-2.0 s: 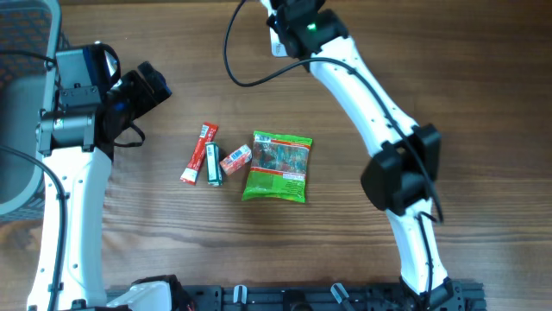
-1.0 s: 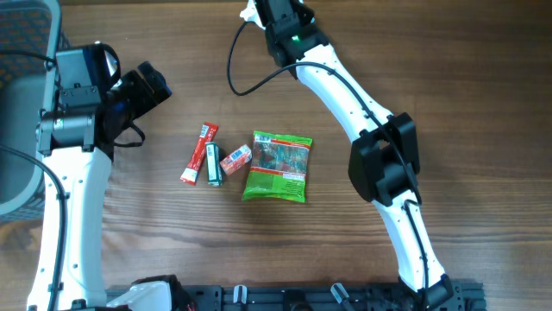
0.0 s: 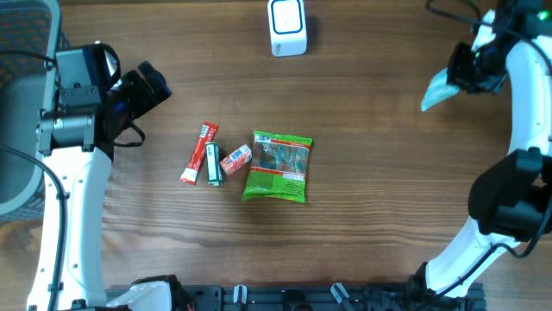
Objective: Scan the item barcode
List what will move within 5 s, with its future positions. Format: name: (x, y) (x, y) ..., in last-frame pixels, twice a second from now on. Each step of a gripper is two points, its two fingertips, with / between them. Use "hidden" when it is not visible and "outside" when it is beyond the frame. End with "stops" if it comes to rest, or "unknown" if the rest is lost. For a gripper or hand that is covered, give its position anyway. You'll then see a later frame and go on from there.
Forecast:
light teal packet: (444, 86) (445, 113) (446, 135) stops
green snack bag: (278, 167) (278, 167) (278, 167) (278, 167) (278, 167) (278, 167) (278, 167) (283, 161) (296, 145) (309, 129) (317, 120)
robot's right gripper: (449, 82)/(453, 84) (446, 110)/(474, 127) (431, 120)/(432, 120) (425, 130)/(429, 131) (337, 120)/(350, 116) (270, 159)/(290, 141) (238, 180)/(242, 177) (240, 183)/(241, 183) (296, 171)/(296, 172) (334, 149)/(335, 149) (304, 113)/(305, 114)

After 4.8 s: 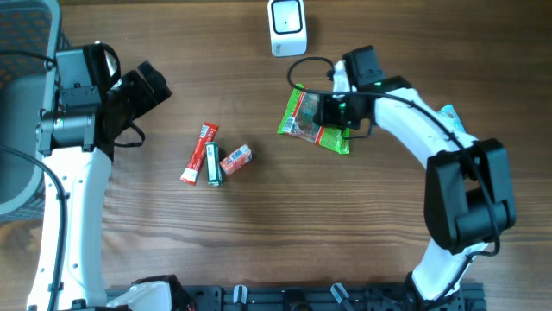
green snack bag: (317, 120) (317, 120) (327, 134) (329, 140) (330, 141) (331, 142) (329, 142) (327, 143) stops
robot's left gripper: (123, 104)/(161, 78) (142, 108)/(178, 84) (202, 115)/(241, 101) (269, 124)/(269, 124) (297, 142)/(297, 142) (298, 142)/(298, 142) (298, 142)/(298, 142) (297, 142)/(297, 142) (297, 142)/(297, 142) (288, 141)/(288, 141) (298, 143)/(298, 143)
robot's right gripper: (313, 118)/(314, 118) (311, 111)/(311, 111) (324, 145)/(324, 145) (339, 124)/(370, 125) (353, 130)/(373, 129) (344, 146)/(361, 146) (332, 146)/(344, 148) (327, 145)/(335, 149) (327, 147)/(336, 154) (330, 152)/(332, 153) (331, 152)/(333, 154)

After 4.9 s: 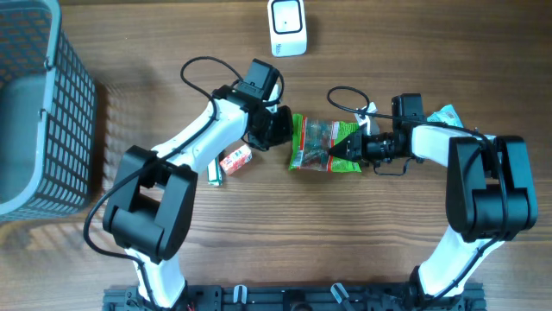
robot's left gripper: (292, 138)/(292, 138) (304, 161)/(304, 161) (275, 156)/(275, 156) (303, 146)/(304, 146) (294, 151)/(294, 151) (290, 146)/(290, 146) (308, 161)/(308, 161) (300, 167)/(300, 167) (282, 167)/(282, 167) (289, 154)/(289, 154) (289, 147)/(289, 147)

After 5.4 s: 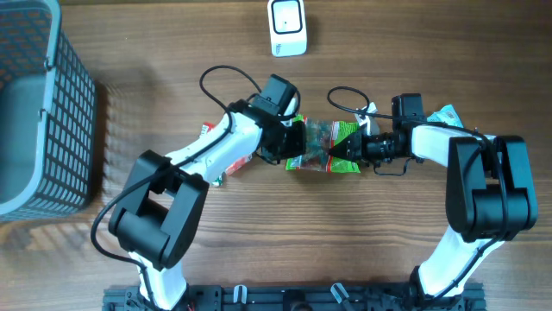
green snack bag: (323, 144) (323, 144) (323, 144) (329, 142) (376, 76) (299, 30) hidden hidden hidden hidden hidden
robot's left gripper: (305, 151)/(305, 151) (298, 155)/(298, 155) (269, 131)/(269, 131) (161, 82)/(173, 75) (143, 96)/(183, 71) stops
robot's right gripper: (331, 152)/(334, 154) (331, 152)/(334, 154) (331, 152)/(334, 154) (338, 148)/(339, 148) (383, 84)/(384, 84) (315, 36)/(316, 35) outside outside outside (278, 1)/outside (279, 8)/(280, 7)

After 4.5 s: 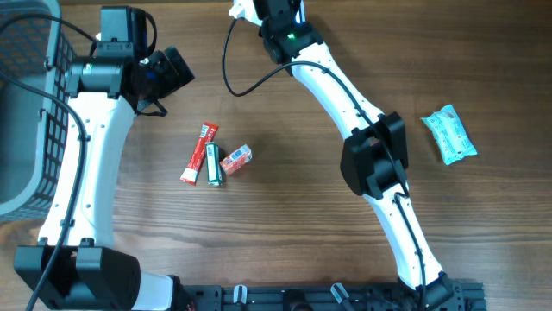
light teal packet: (449, 135) (449, 135) (449, 135) (449, 135) (453, 135) (460, 136) (471, 138) stops
green snack bag: hidden hidden (361, 22) (385, 94) (395, 128) (405, 133) (420, 141) (423, 143) stops
robot's right gripper: (278, 1)/outside (279, 8)/(280, 7) outside (398, 102)/(399, 102) (394, 105)/(430, 96) (354, 85)/(357, 86) (388, 150)/(388, 150) (376, 115)/(376, 116) (385, 123)/(385, 123) (381, 106)/(385, 107) (386, 120)/(386, 120)

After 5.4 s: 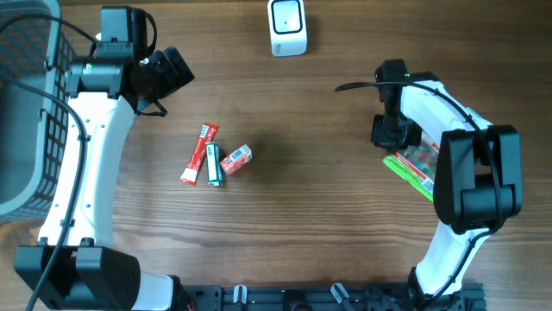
small red and white box: (235, 160) (235, 160) (235, 160) (235, 160) (235, 160) (238, 161) (245, 157) (254, 149) (285, 149) (309, 149) (309, 149)
robot's right gripper: (392, 147)/(395, 147) (384, 160)/(385, 160) (274, 165)/(279, 164) (229, 159)/(255, 170) (225, 144)/(245, 164) (235, 150)/(249, 163) (241, 151)/(251, 158) (251, 139)/(262, 138) (302, 142)/(315, 138) (302, 145)/(319, 140) (301, 148)/(314, 144)

